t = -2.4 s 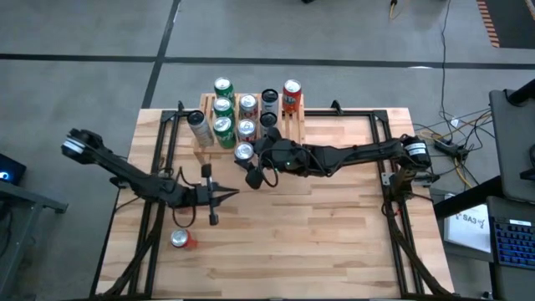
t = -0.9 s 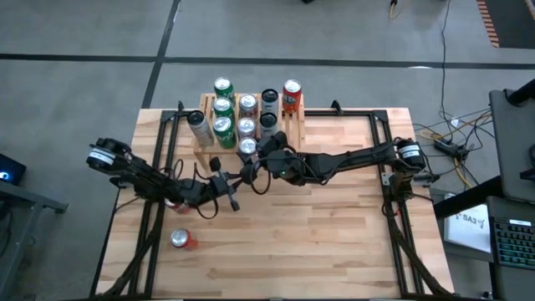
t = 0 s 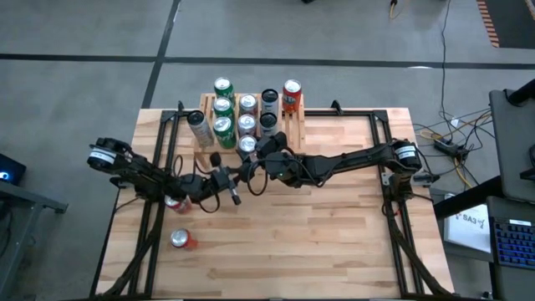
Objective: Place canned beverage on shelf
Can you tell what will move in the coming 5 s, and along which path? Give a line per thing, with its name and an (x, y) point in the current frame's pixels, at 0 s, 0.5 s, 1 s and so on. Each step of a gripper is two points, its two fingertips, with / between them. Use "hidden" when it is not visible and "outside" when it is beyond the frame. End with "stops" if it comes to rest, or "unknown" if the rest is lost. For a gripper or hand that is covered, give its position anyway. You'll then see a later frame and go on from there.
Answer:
robot's left gripper: (251, 168)/(251, 168) (251, 163)/(251, 163) (251, 161)/(251, 161) stops

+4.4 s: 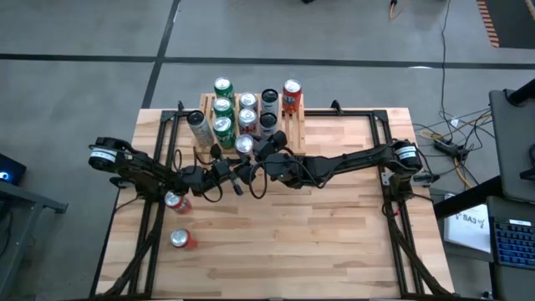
robot's right gripper: (238, 151)/(252, 137) (239, 151)/(253, 137) (239, 152)/(252, 138) (239, 151)/(252, 138) (240, 155)/(254, 139) (240, 154)/(255, 138) (241, 154)/(256, 137) (242, 162)/(257, 143) (248, 156)/(251, 150) (250, 151)/(250, 151) (250, 151)/(250, 151)

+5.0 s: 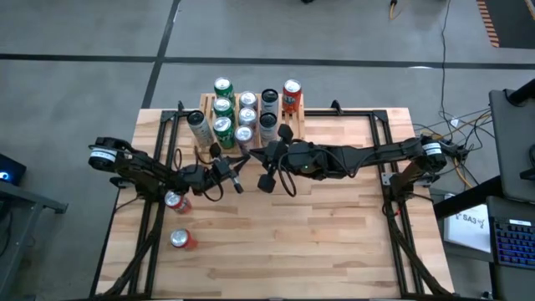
robot's left gripper: (250, 156)/(250, 156) (251, 162)/(251, 162) (243, 162)/(243, 162) (237, 154)/(237, 154) (237, 151)/(237, 151) (238, 151)/(238, 151) (242, 152)/(242, 152) (244, 155)/(244, 155) (233, 155)/(233, 155) (209, 143)/(209, 143) (202, 138)/(202, 138)
robot's right gripper: (250, 151)/(250, 151) (252, 153)/(252, 153) (253, 154)/(253, 154) (253, 154)/(253, 154) (253, 155)/(253, 155) (254, 155)/(254, 155) (254, 155)/(254, 155) (253, 154)/(253, 154) (250, 136)/(250, 136) (252, 96)/(252, 96) (252, 76)/(252, 76)

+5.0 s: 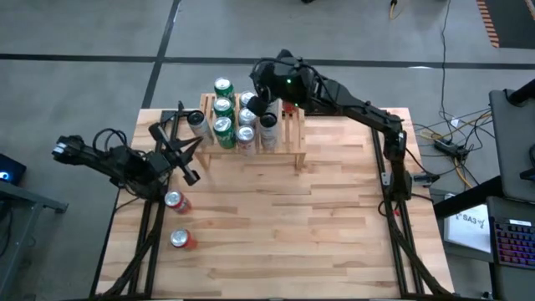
robot's left gripper: (202, 138)/(202, 138) (215, 127)/(215, 127) (235, 150)/(235, 150) (247, 163)/(247, 163) (249, 154)/(249, 154) (249, 149)/(249, 149) (248, 144)/(248, 144) (251, 141)/(251, 141) (247, 143)/(247, 143) (230, 151)/(230, 151) (202, 185)/(202, 185)
robot's right gripper: (252, 76)/(252, 76) (266, 77)/(266, 77) (282, 78)/(282, 78) (284, 81)/(284, 81) (285, 82)/(285, 82) (285, 82)/(285, 82) (285, 82)/(285, 82) (285, 83)/(285, 82) (285, 85)/(285, 85) (283, 110)/(283, 110) (278, 155)/(278, 155)

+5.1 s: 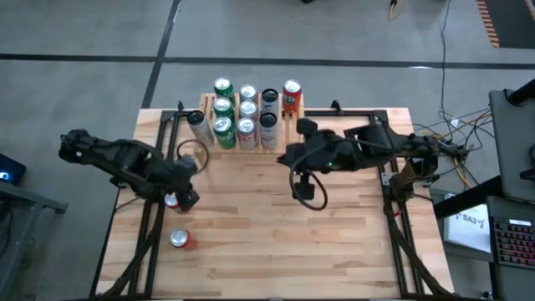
red soda can: (177, 201) hidden hidden hidden hidden hidden hidden (218, 203) (226, 202) (232, 200) (237, 200)
robot's left gripper: (196, 191)/(196, 191) (178, 207)/(178, 207) (173, 198)/(181, 206) (167, 193)/(182, 206) (164, 190)/(179, 202) (170, 192)/(184, 204) (186, 195)/(197, 207) (211, 193)/(218, 206) (220, 190)/(224, 206) (229, 186)/(231, 203) (234, 188)/(236, 205)
robot's right gripper: (278, 160)/(278, 160) (277, 172)/(277, 172) (277, 172)/(277, 172) (277, 172)/(277, 172) (277, 172)/(277, 172) (277, 172)/(277, 172) (280, 174)/(280, 174) (284, 185)/(284, 185) (276, 199)/(276, 199) (261, 203)/(261, 203) (258, 204)/(260, 196)

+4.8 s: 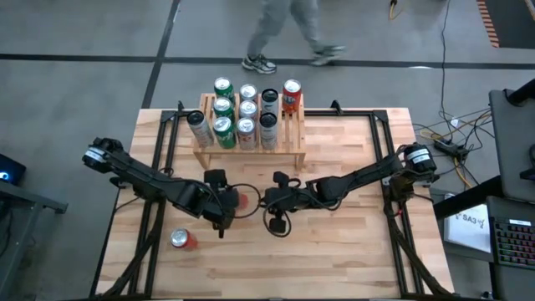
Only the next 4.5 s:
red soda can: (236, 200) (239, 200) (242, 200) (246, 201) (245, 200) (244, 198) (244, 198) (245, 199) (247, 200) (251, 201)
robot's left gripper: (232, 188)/(233, 205) (240, 189)/(244, 206) (243, 189)/(248, 206) (245, 189)/(250, 207) (243, 188)/(247, 206) (243, 186)/(247, 203) (244, 186)/(249, 204) (245, 188)/(250, 205) (243, 185)/(250, 207) (238, 180)/(245, 204)
robot's right gripper: (258, 205)/(258, 202) (255, 210)/(258, 196) (250, 212)/(253, 195) (247, 215)/(249, 197) (247, 214)/(250, 197) (244, 212)/(247, 195) (240, 212)/(242, 194) (238, 211)/(241, 193) (239, 210)/(241, 194) (247, 208)/(249, 192)

